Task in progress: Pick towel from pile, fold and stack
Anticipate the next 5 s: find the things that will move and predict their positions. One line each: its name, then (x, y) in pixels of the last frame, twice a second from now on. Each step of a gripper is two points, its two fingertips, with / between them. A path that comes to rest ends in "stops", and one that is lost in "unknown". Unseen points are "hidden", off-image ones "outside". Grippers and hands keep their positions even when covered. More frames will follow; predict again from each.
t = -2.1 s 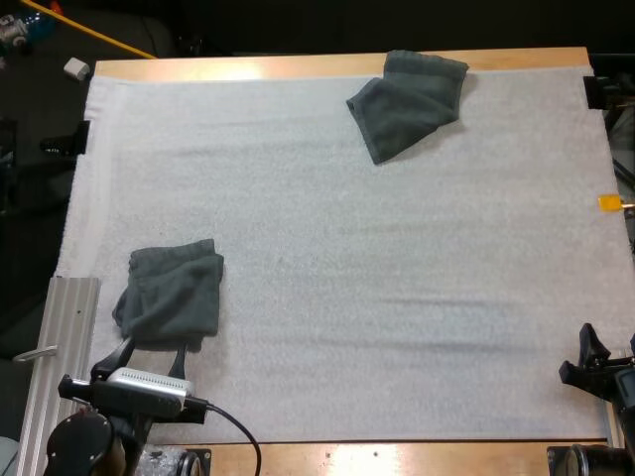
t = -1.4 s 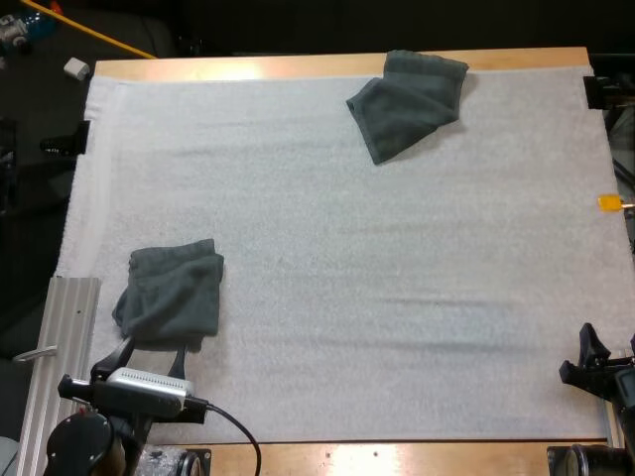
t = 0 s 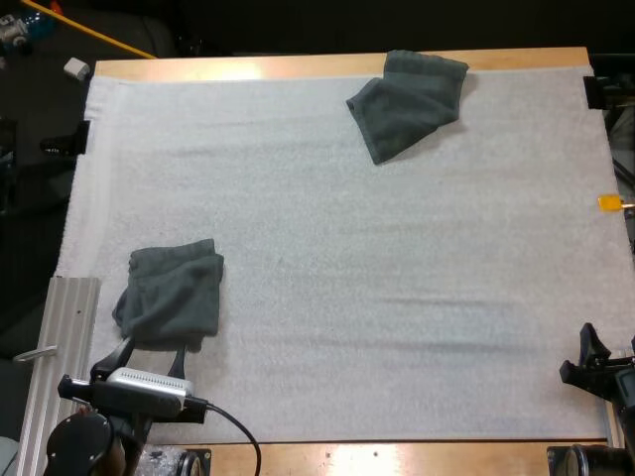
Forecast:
left gripper: (133, 337)/(184, 344) (132, 337)/(183, 344) (132, 337)/(183, 344) (132, 336)/(183, 343) (132, 336)/(183, 343) (133, 334)/(184, 344) (135, 330)/(187, 347) (177, 307)/(221, 335) (189, 293)/(234, 324) stops
right gripper: (587, 324)/(633, 337) (588, 324)/(633, 338) (588, 324)/(633, 338) (588, 324)/(633, 338) (588, 324)/(633, 338) (589, 322)/(633, 335) (590, 315)/(633, 327) (569, 300)/(618, 296) (527, 219)/(567, 215) (472, 189)/(503, 182) (425, 161)/(448, 152)

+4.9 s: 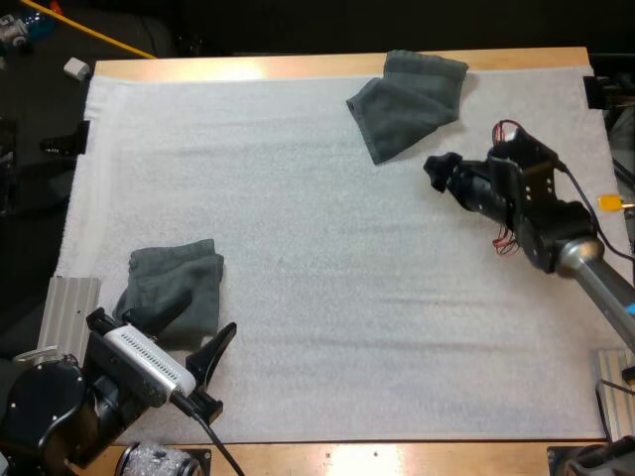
dark gray towel: (408, 103) (408, 103) (408, 103) (408, 104) (409, 115) (400, 166) (372, 253) (367, 294) (385, 289) (393, 287) (393, 287)
right gripper: (428, 165)/(451, 156) (413, 146)/(436, 140) (398, 127)/(421, 124) (392, 118)/(408, 116) (396, 112)/(401, 109) (382, 130)/(387, 126) (357, 206)/(362, 202) (367, 236)/(375, 224) (405, 227)/(416, 203) (430, 231)/(441, 200) (434, 264)/(446, 232)

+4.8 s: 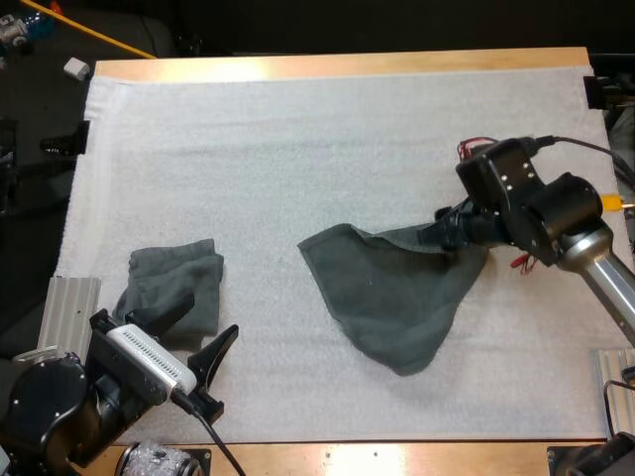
left gripper: (193, 295)/(236, 326) (195, 301)/(237, 333) (195, 318)/(237, 347) (196, 335)/(237, 360) (196, 343)/(237, 367) stops
right gripper: (443, 243)/(452, 210) (421, 296)/(437, 264) (420, 309)/(436, 278) (419, 322)/(435, 292) (422, 325)/(437, 298) (430, 303)/(443, 280) (434, 281)/(444, 263) (435, 268)/(443, 256) (435, 255)/(441, 248) (429, 227)/(434, 222) (421, 196)/(426, 191)

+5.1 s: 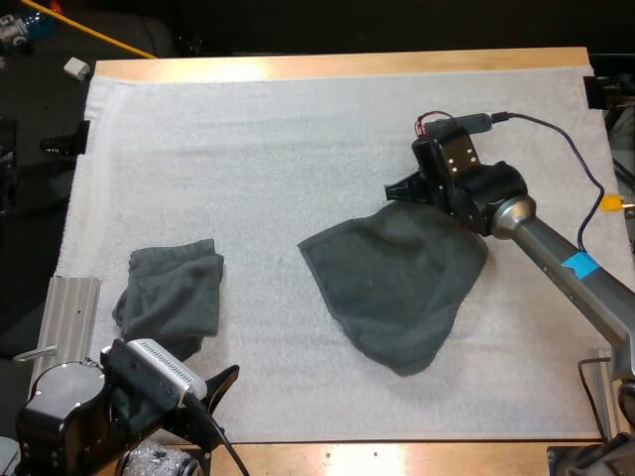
left gripper: (196, 342)/(237, 367) (196, 341)/(238, 366) (196, 340)/(238, 365) (196, 340)/(238, 365) (197, 339)/(238, 364) (210, 313)/(252, 337) (243, 266)/(280, 289) (274, 225)/(306, 245) (283, 221)/(310, 238) (290, 224)/(310, 240) (296, 231)/(307, 241)
right gripper: (420, 189)/(425, 184) (423, 211)/(434, 190) (425, 221)/(442, 192) (431, 219)/(447, 194) (437, 211)/(444, 202) (449, 208)/(454, 203) (452, 210)/(457, 205) stops

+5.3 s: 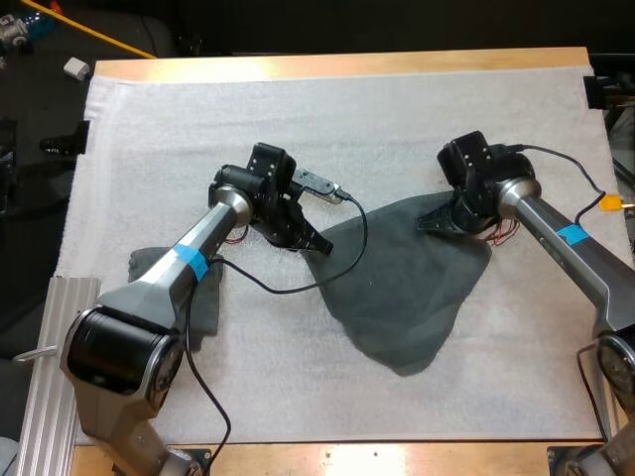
left gripper: (300, 236)/(306, 241) (287, 209)/(295, 214) (264, 207)/(282, 218) (238, 219)/(275, 239) (217, 266)/(257, 289) (205, 301)/(246, 326) (205, 311)/(246, 337) (207, 316)/(248, 342) stops
right gripper: (451, 213)/(456, 208) (459, 199)/(465, 193) (472, 206)/(481, 196) (466, 256)/(482, 230) (447, 326)/(468, 292) (432, 347)/(455, 311) (415, 355)/(437, 321) (397, 363)/(419, 331) (400, 368)/(421, 336) (402, 373)/(424, 341) (401, 376)/(423, 344)

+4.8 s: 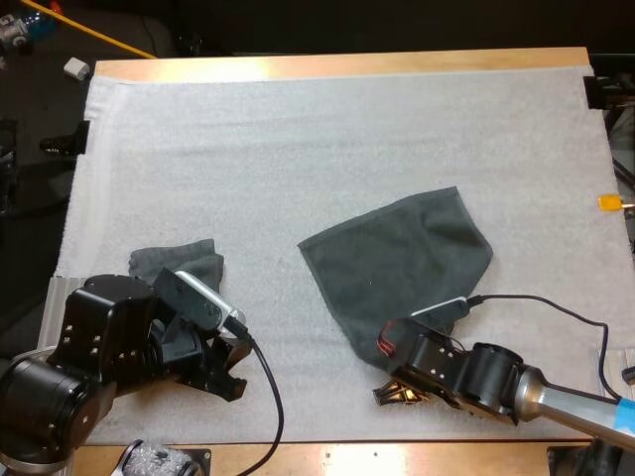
left gripper: (209, 319)/(250, 345) (210, 321)/(252, 348) (211, 322)/(252, 348) (211, 322)/(253, 349) (211, 322)/(253, 349) (213, 323)/(255, 350) (216, 323)/(257, 350) (218, 323)/(260, 351) stops
right gripper: (404, 376)/(426, 344) (397, 375)/(418, 344) (399, 375)/(419, 344) (402, 375)/(423, 345) (405, 376)/(426, 345) (404, 376)/(425, 346) (401, 376)/(422, 346) (399, 377)/(420, 347) (408, 384)/(428, 354) (388, 384)/(408, 356) (388, 374)/(400, 359)

